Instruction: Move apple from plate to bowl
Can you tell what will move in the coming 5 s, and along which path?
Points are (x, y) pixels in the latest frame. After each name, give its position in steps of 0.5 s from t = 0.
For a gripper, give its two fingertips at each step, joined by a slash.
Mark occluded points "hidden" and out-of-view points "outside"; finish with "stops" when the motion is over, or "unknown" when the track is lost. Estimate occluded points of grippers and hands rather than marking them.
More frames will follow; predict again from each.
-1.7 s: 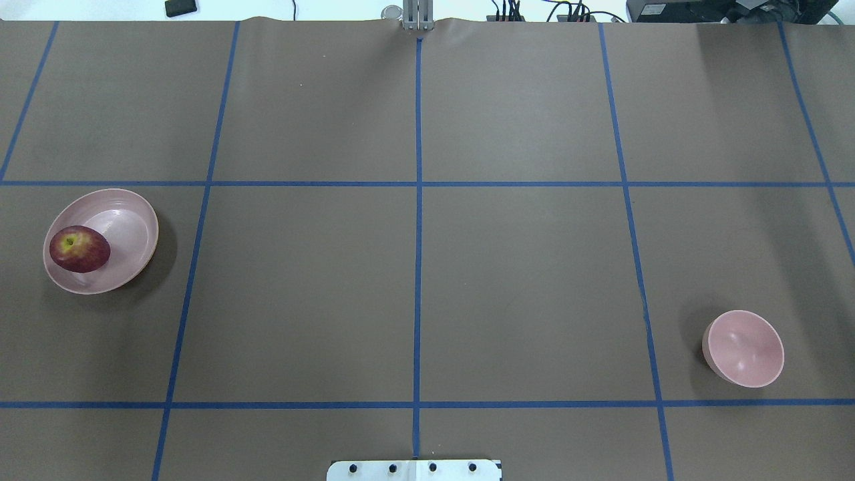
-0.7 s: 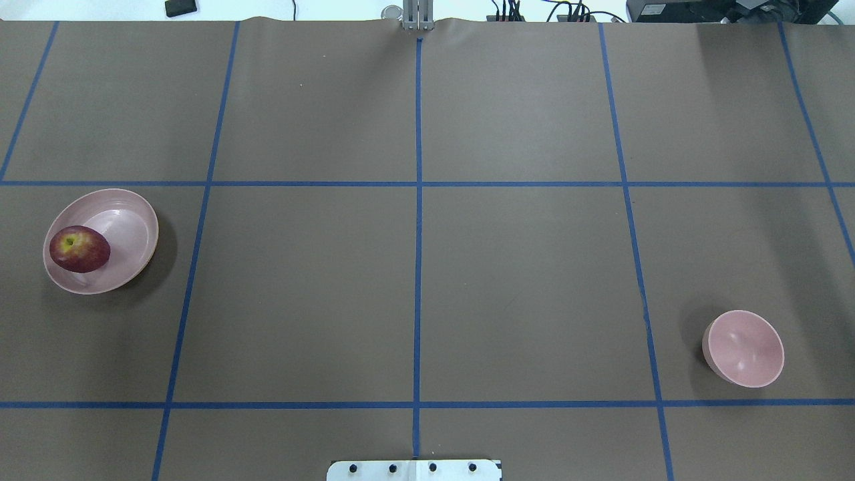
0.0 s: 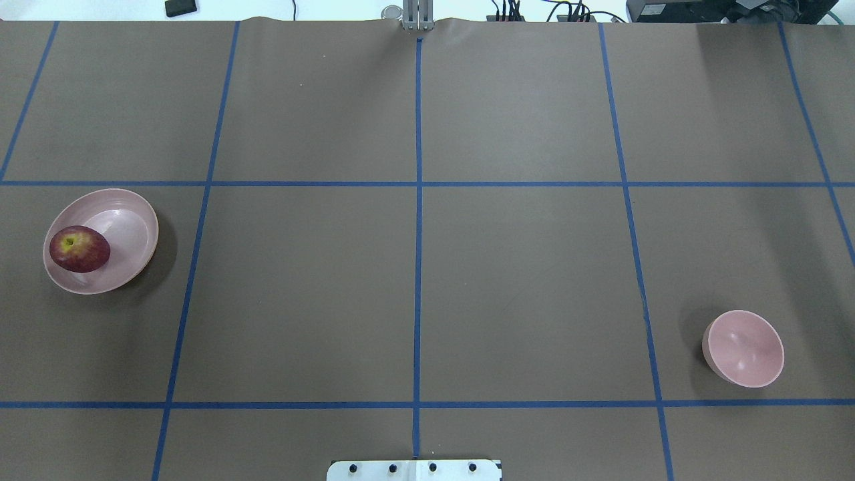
small pink bowl: (743, 349) (743, 349) (743, 349) (743, 349) (743, 349) (742, 349) (738, 350) (734, 340) (730, 296) (717, 249) (684, 197)
robot's left gripper: outside outside outside outside outside outside outside outside outside outside/(46, 182) (37, 216)/(89, 214)
robot's right gripper: outside outside outside (834, 212)/outside (795, 285)/(833, 273) (767, 327)/(801, 313) (755, 349)/(786, 334) (755, 345)/(756, 345) (756, 319)/(757, 318) (737, 255)/(738, 255) (705, 208)/(707, 209)

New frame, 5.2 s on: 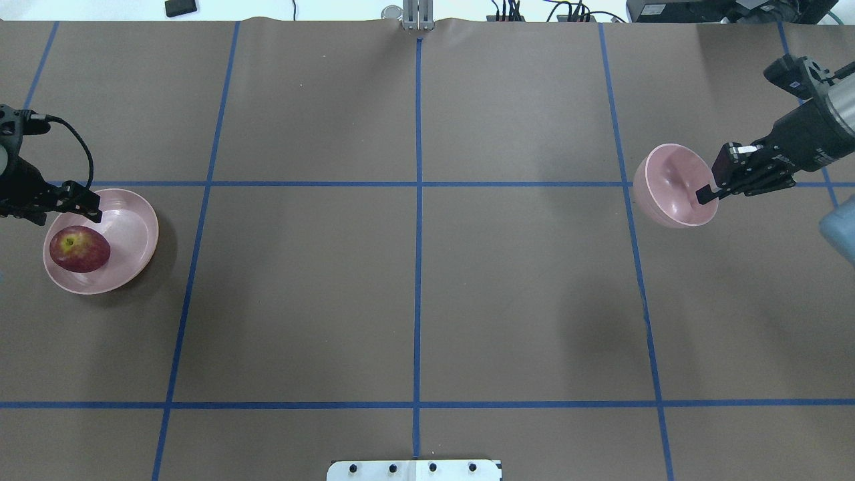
red apple: (79, 249) (79, 249) (79, 249) (79, 245) (81, 228) (95, 203) (139, 176) (170, 165) (180, 167) (192, 170) (273, 182)
small pink bowl: (675, 186) (668, 178) (664, 176) (654, 177) (610, 179) (547, 180) (474, 185) (438, 192) (430, 199) (422, 207) (422, 207)
robot's left gripper: (41, 221)/(94, 220) (50, 233)/(103, 233) (45, 243)/(98, 243) (53, 250)/(104, 251) (43, 247)/(89, 246) (70, 200)/(121, 198) (118, 170)/(170, 167) (146, 167)/(197, 163) (155, 166)/(205, 163) (169, 171)/(219, 167) (252, 188)/(301, 178)
robot's right gripper: (698, 200)/(700, 201) (691, 192)/(692, 193) (686, 191)/(688, 192) (685, 192)/(687, 192) (666, 190)/(668, 191) (574, 192)/(576, 193) (490, 188)/(492, 188) (467, 198)/(468, 198) (455, 210)/(457, 210) (445, 208)/(456, 209) (437, 167)/(482, 175)

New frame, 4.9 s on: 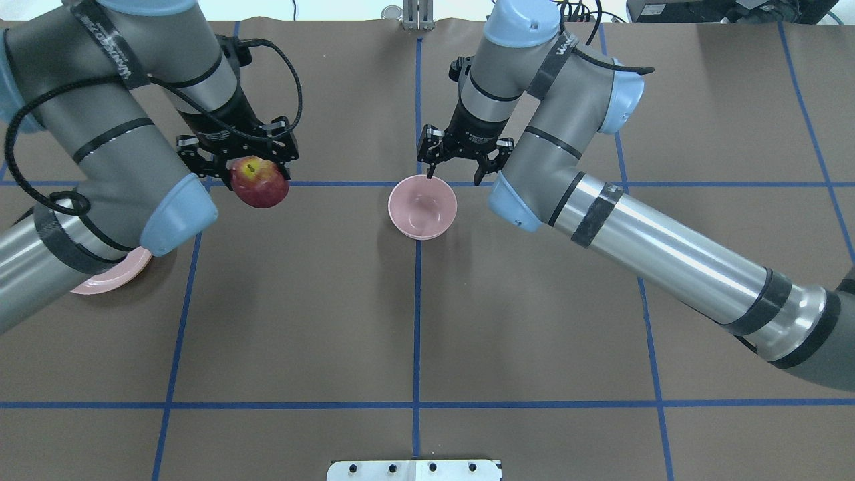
red apple: (259, 182) (346, 185) (409, 189) (419, 195) (431, 210) (422, 208) stops
robot's left gripper: (235, 185)/(284, 176) (342, 194)/(388, 180) (389, 197)/(432, 185) (396, 200)/(437, 190) (395, 202)/(442, 191) (373, 183)/(421, 171) (231, 133)/(284, 131) (20, 118)/(79, 123) outside outside outside
robot's right gripper: (433, 176)/(475, 182) (502, 139)/(549, 152) (589, 129)/(636, 137) (621, 128)/(668, 133) (629, 126)/(676, 130) (660, 122)/(706, 122) (735, 122)/(781, 116) (805, 143)/(853, 135) outside outside outside

